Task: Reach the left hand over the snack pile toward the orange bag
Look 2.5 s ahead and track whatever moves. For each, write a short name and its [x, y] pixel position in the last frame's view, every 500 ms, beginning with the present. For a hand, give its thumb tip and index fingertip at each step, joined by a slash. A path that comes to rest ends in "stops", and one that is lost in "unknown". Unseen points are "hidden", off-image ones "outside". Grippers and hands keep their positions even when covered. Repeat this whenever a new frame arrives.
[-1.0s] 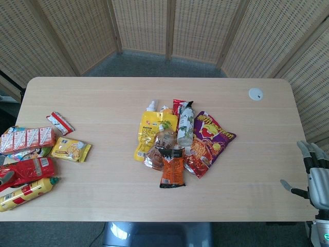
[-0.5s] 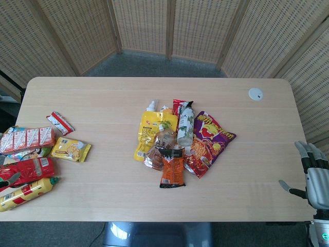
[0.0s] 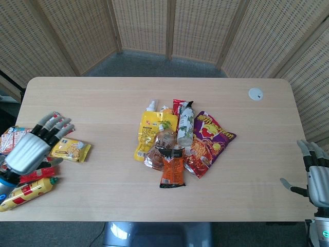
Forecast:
left robot hand: [62, 160]/[73, 126] [115, 150]/[138, 140] [146, 159]/[166, 156] [166, 166]/[184, 168] [173, 172]/[189, 176] [170, 175]/[184, 178]
right robot hand: [281, 179]/[298, 141] [287, 178]/[305, 141] [292, 177]/[313, 140] [295, 178]/[318, 140] [296, 178]/[321, 140] [298, 178]/[323, 140]

